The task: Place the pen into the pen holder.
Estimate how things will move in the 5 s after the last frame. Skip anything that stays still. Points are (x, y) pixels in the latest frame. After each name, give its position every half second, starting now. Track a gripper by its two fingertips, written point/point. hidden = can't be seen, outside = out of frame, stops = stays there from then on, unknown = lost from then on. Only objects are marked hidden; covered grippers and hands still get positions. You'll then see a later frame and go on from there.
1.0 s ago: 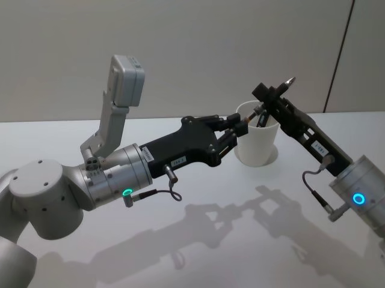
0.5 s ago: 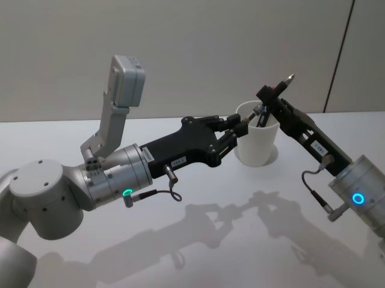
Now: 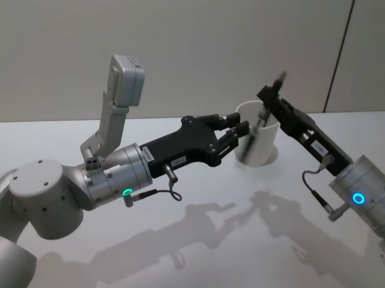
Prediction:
black pen with silver tip: (263, 118) (262, 121) (272, 109) (281, 98) (291, 86) (280, 78) (269, 74) (259, 82) (261, 104) (263, 126) (264, 134)
robot's left gripper: (239, 121)/(246, 127) (235, 114)/(254, 133) (230, 111)/(258, 138) stops
robot's right gripper: (263, 89)/(266, 89) (263, 89)/(266, 89) (264, 88)/(267, 88) (280, 74)/(284, 73) (286, 59)/(292, 57) (274, 50)/(280, 47) (262, 48)/(267, 45) (251, 61)/(256, 58) (241, 70)/(253, 64) (232, 76)/(258, 61) (238, 72)/(271, 55)

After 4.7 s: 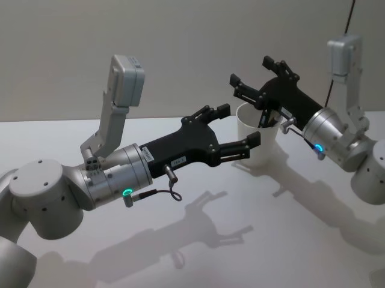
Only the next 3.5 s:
robot's left gripper: (230, 111)/(258, 138) (230, 111)/(258, 138) (229, 110)/(257, 138) (212, 109)/(244, 134) (191, 107)/(226, 130) (169, 103)/(207, 124) (160, 102)/(198, 121) (160, 101)/(198, 121)
robot's right gripper: (231, 76)/(263, 58) (246, 70)/(280, 53) (268, 72)/(304, 56) (275, 90)/(312, 75) (286, 115)/(325, 101) (296, 133)/(337, 120) stops

